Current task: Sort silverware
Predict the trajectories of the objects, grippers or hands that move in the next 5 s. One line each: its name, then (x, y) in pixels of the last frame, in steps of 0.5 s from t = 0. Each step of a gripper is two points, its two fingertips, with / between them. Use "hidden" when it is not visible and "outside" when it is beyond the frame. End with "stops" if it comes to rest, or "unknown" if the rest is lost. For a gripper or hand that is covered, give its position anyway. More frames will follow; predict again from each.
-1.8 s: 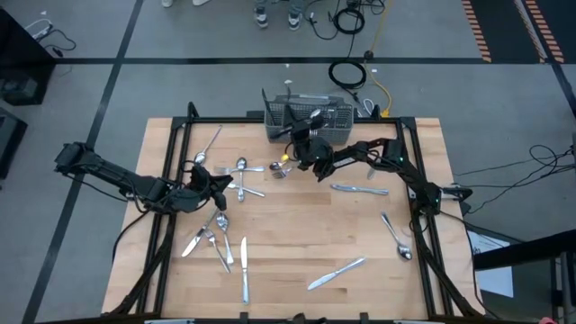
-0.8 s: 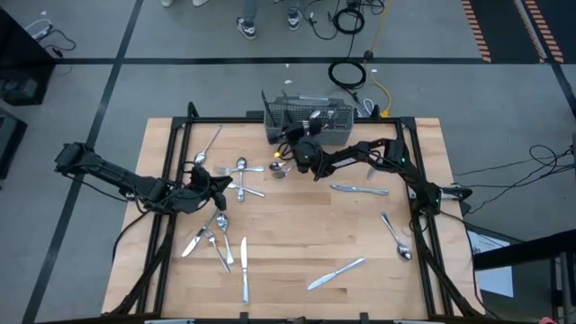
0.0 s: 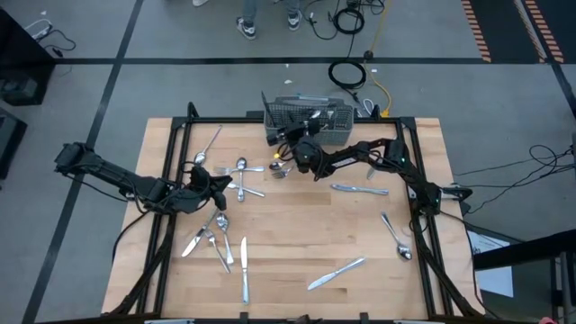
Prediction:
silver spoon: (241, 177) (241, 177) (241, 177) (241, 177) (241, 177) (241, 177) (248, 168) (260, 151) (269, 90) (287, 109) (291, 109)
robot's left gripper: (231, 176)/(233, 178) (235, 175)/(237, 177) (236, 173)/(238, 174) (244, 179)/(249, 179) (237, 170)/(243, 171) (240, 174)/(246, 175) (241, 172)/(242, 172) (263, 145)/(264, 145) (273, 85)/(274, 85) (292, 103)/(292, 103) (293, 102)/(294, 103)
robot's right gripper: (281, 114)/(288, 112) (288, 94)/(299, 89) (353, 118)/(364, 109) (375, 135)/(385, 126) (376, 136)/(386, 125) (380, 134)/(390, 123) (383, 132)/(392, 122) (384, 132)/(394, 121) (387, 131)/(396, 121) (386, 133)/(395, 122) (384, 137)/(393, 126)

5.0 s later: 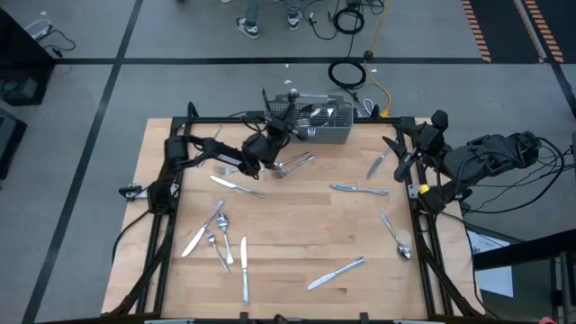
silver spoon: (291, 109) (290, 110) (292, 114) (301, 116) (308, 116) stops
robot's left gripper: (293, 102)/(294, 103) (292, 106)/(293, 106) (293, 110)/(296, 111) (294, 110)/(297, 112) (287, 114)/(290, 117) (223, 169)/(226, 172) (232, 219)/(235, 220) (228, 240)/(232, 240) (215, 241)/(219, 242) (225, 238)/(230, 241) (222, 232)/(232, 233)
robot's right gripper: (384, 137)/(393, 126) (385, 137)/(393, 126) (384, 141)/(391, 129) (383, 144)/(390, 132) (384, 146)/(390, 134) (381, 149)/(387, 137) (373, 153)/(379, 141) (373, 153)/(378, 140) (373, 154)/(378, 141) (372, 158)/(376, 145) (366, 163)/(370, 150)

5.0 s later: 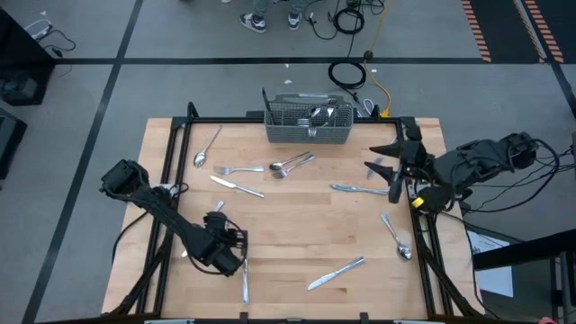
large silver spoon: hidden hidden hidden (237, 225) (264, 192) (291, 159) (298, 133) (291, 110) (289, 98) (293, 101) (296, 107)
robot's left gripper: (222, 232)/(232, 233) (222, 233)/(232, 233) (226, 230)/(229, 230) (240, 218)/(241, 218) (248, 140)/(249, 140) (278, 140)/(279, 140) (306, 102)/(307, 103) (288, 86)/(289, 86) (294, 95)/(294, 95) (295, 100)/(295, 100) (296, 103)/(296, 104)
robot's right gripper: (366, 163)/(370, 150) (357, 169)/(361, 157) (356, 168)/(360, 156) (356, 167)/(360, 155) (364, 160)/(369, 147) (379, 151)/(385, 138) (377, 150)/(383, 138) stops

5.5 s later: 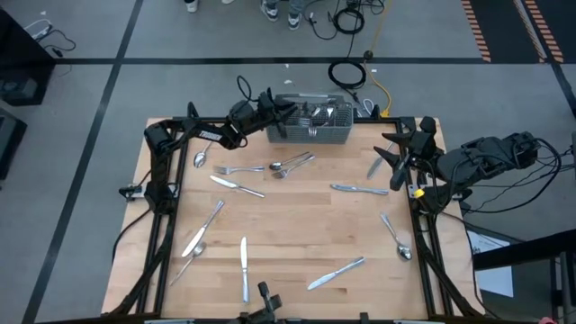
large silver spoon: (397, 238) (397, 238) (397, 238) (397, 238) (397, 238) (397, 238) (397, 238) hidden (397, 238) (383, 235) (347, 187)
robot's left gripper: (296, 105)/(298, 109) (289, 86)/(291, 90) (254, 155)/(255, 160) (250, 197)/(252, 202) (259, 216)/(260, 222) (253, 232)/(253, 238) (253, 232)/(253, 238) (252, 232)/(252, 238) (251, 231)/(251, 237) (251, 230)/(251, 236) (252, 225)/(253, 231)
robot's right gripper: (376, 147)/(382, 136) (375, 147)/(382, 136) (374, 149)/(381, 137) (349, 186)/(352, 174) (373, 207)/(380, 201) (386, 226)/(392, 222) (398, 238)/(404, 234) (394, 238)/(400, 234) (394, 244)/(394, 243) (386, 237)/(386, 237) (355, 185)/(355, 185)

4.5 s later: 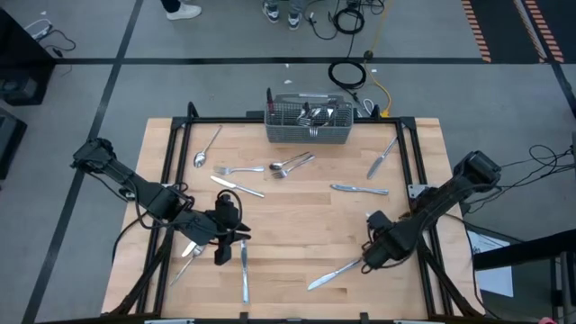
large silver spoon: (383, 235) (347, 187) hidden (318, 106) (316, 106) (315, 106) (313, 108) (311, 112) (309, 115) hidden hidden
robot's left gripper: (251, 230)/(251, 236) (252, 225)/(253, 231) (254, 211)/(256, 217) (252, 195)/(255, 200) (251, 190)/(254, 196) (249, 184)/(252, 190) (253, 187)/(257, 193) stops
robot's right gripper: (386, 237)/(386, 237) (355, 185)/(355, 185) (342, 117)/(342, 117) (322, 96)/(322, 96) (320, 94)/(320, 94) (313, 100)/(313, 100) (315, 99)/(315, 99) (304, 105)/(304, 105) (310, 111)/(310, 111) (306, 115)/(306, 115) (306, 116)/(297, 110)

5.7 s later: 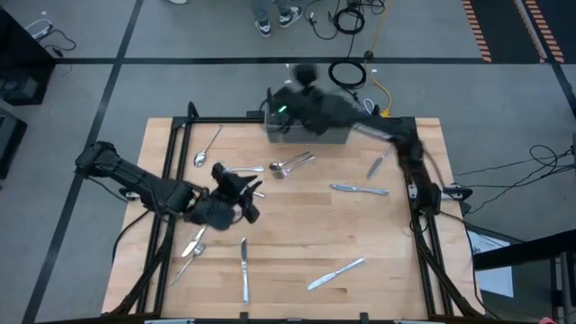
silver table knife: (359, 189) (359, 189) (359, 189) (359, 189) (359, 189) (359, 189) (357, 189) (350, 192) (342, 195) (339, 196) (336, 197)
robot's left gripper: (258, 174)/(262, 179) (291, 170)/(293, 174) (314, 162)/(315, 165) (312, 160)/(314, 163) (314, 164)/(316, 167) (314, 166)/(316, 168) (314, 168)/(316, 170) (314, 175)/(316, 178) (305, 181)/(307, 186) (307, 196)/(308, 201) (310, 191)/(311, 196)
robot's right gripper: (315, 84)/(312, 69) (376, 88)/(390, 73) (384, 139)/(395, 126) (376, 183)/(386, 173) (383, 181)/(384, 181) (378, 183)/(378, 183) (367, 188)/(367, 188) (351, 191)/(351, 191) (347, 193)/(347, 193) (344, 194)/(344, 194) (342, 195)/(342, 195)

